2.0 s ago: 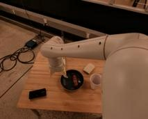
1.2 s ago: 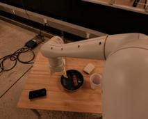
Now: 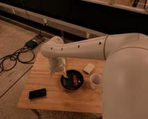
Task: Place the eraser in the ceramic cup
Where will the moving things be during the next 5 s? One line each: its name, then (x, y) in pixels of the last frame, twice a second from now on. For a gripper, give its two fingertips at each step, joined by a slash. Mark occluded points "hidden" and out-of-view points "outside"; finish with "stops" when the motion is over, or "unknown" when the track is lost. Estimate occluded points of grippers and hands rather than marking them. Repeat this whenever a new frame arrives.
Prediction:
robot's right gripper: (53, 78)/(67, 77) (52, 78)/(67, 77) (52, 78)/(67, 76) (47, 82)/(61, 77) (43, 89)/(52, 78) (40, 96)/(44, 83) (37, 101)/(39, 88) (36, 100)/(37, 88) (36, 102)/(37, 89) (37, 99)/(37, 92) (38, 95)/(39, 92)

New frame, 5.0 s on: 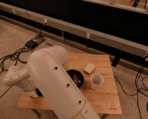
black eraser: (37, 93) (40, 82) (47, 68) (58, 61) (68, 58) (78, 59) (86, 63) (87, 65) (83, 66) (82, 66) (83, 66)
robot's right gripper: (38, 95)/(39, 92) (41, 84)/(43, 81) (47, 71)/(49, 68) (57, 63)/(60, 61) (67, 59)/(71, 58) (78, 60)/(81, 59) (86, 63)/(90, 62) (86, 64)/(90, 63) (82, 65)/(86, 64) (81, 66)/(84, 65) (81, 66)/(84, 64)

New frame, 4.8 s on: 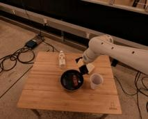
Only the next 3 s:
black eraser: (82, 66) (85, 66) (90, 68) (95, 70) (97, 73) (97, 77) (97, 81)
robot's right gripper: (81, 66)/(84, 65) (84, 66)/(87, 64) (89, 68)/(92, 66) (95, 70)/(98, 69) (93, 72)/(99, 70) (91, 74)/(103, 69) (91, 74)/(103, 69)

